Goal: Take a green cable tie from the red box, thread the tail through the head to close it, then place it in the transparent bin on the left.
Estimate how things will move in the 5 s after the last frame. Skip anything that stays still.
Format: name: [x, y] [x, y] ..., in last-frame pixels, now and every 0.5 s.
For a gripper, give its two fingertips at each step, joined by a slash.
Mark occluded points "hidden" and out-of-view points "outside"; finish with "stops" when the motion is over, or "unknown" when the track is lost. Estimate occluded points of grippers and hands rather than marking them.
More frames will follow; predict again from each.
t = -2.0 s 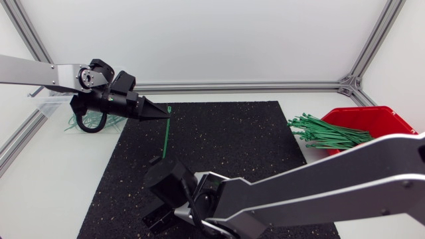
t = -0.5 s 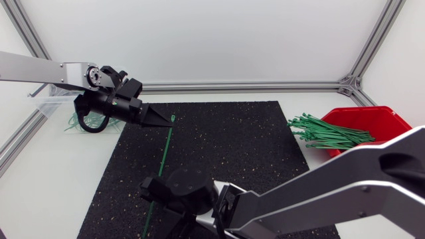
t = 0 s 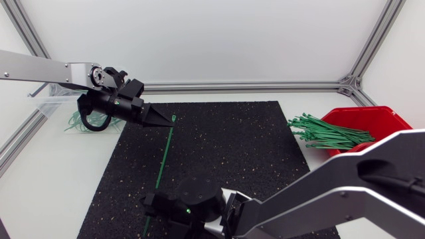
green cable tie: [159, 176] [159, 176] [159, 177] [159, 178] [159, 178] [162, 170] [164, 161] [168, 161] [169, 154] [169, 145] [171, 139]
robot's left gripper: [174, 126]/[174, 126] [174, 126]/[174, 126] [175, 127]/[175, 127] [176, 129]/[176, 129] [177, 128]/[177, 128] [176, 125]/[176, 125] [175, 121]/[175, 121] [175, 121]/[175, 121] [176, 122]/[176, 122] [175, 119]/[175, 119] [174, 116]/[174, 116]
robot's right gripper: [156, 207]/[137, 199] [150, 206]/[137, 203] [148, 209]/[137, 207] [145, 210]/[141, 209] [145, 206]/[145, 206] [148, 189]/[148, 189] [148, 173]/[148, 173] [157, 181]/[157, 181] [157, 177]/[157, 177] [163, 165]/[163, 165] [166, 151]/[166, 151]

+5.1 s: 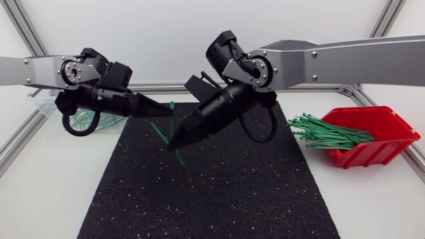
green cable tie: [172, 137] [177, 143] [187, 139] [189, 125] [193, 123] [194, 123] [197, 120] [198, 117] [199, 116] stops
robot's left gripper: [174, 115]/[174, 115] [176, 125]/[176, 125] [185, 124]/[185, 124] [184, 111]/[184, 111] [187, 106]/[187, 106] [187, 106]/[187, 106] [194, 108]/[194, 108] [194, 108]/[194, 108] [195, 104]/[195, 104] stops
robot's right gripper: [165, 150]/[165, 150] [173, 153]/[173, 153] [180, 146]/[180, 146] [184, 132]/[184, 132] [187, 133]/[187, 133] [188, 131]/[188, 132] [182, 112]/[182, 112] [182, 100]/[182, 100] [186, 100]/[186, 100] stops

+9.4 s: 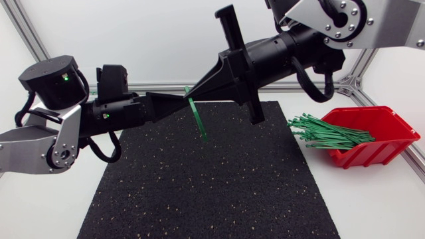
green cable tie: [197, 114] [197, 114] [197, 114] [197, 114] [197, 118] [197, 120] [201, 127] [200, 129] [198, 130] [198, 131] [198, 135]
robot's left gripper: [194, 101]/[194, 101] [194, 101]/[194, 101] [193, 101]/[193, 101] [193, 101]/[193, 101] [193, 104]/[193, 104] [194, 107]/[194, 107] [199, 114]/[199, 114] [198, 116]/[198, 116] [197, 118]/[197, 119] [195, 121]/[195, 121] [193, 121]/[193, 121]
robot's right gripper: [181, 98]/[181, 98] [181, 99]/[181, 99] [181, 101]/[181, 101] [181, 102]/[181, 102] [181, 103]/[181, 103] [184, 104]/[184, 104] [185, 106]/[185, 106] [185, 107]/[185, 107] [183, 111]/[183, 111] [179, 97]/[188, 113] [189, 83]/[199, 104]

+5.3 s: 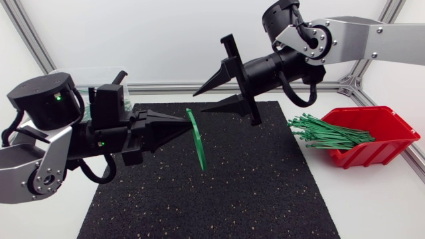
green cable tie: [198, 139] [197, 140] [197, 142] [197, 143] [194, 140] [193, 139] [178, 126] [136, 89] [111, 80] [97, 90] [95, 107]
robot's left gripper: [195, 125]/[195, 125] [194, 132]/[194, 132] [194, 131]/[194, 131] [194, 132]/[194, 132] [195, 132]/[195, 132] [193, 131]/[193, 131] [192, 132]/[192, 132] [152, 104]/[152, 104] [71, 37]/[71, 37] [57, 46]/[75, 49] [54, 55]/[84, 60]
robot's right gripper: [190, 94]/[198, 110] [179, 103]/[187, 118] [179, 108]/[186, 122] [180, 114]/[182, 116] [181, 117]/[181, 117] [180, 118]/[180, 118] [185, 117]/[196, 128] [219, 114]/[247, 118] [252, 81]/[284, 82] [267, 78]/[301, 78] [282, 67]/[318, 67]

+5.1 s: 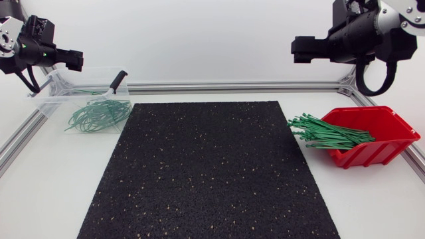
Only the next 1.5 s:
robot's left gripper: [55, 57]/[85, 62] [32, 42]/[70, 50] [20, 75]/[64, 84] [28, 110]/[72, 117]
robot's right gripper: [292, 60]/[328, 61] [339, 64]/[379, 65] [366, 83]/[413, 86] [371, 110]/[418, 114]

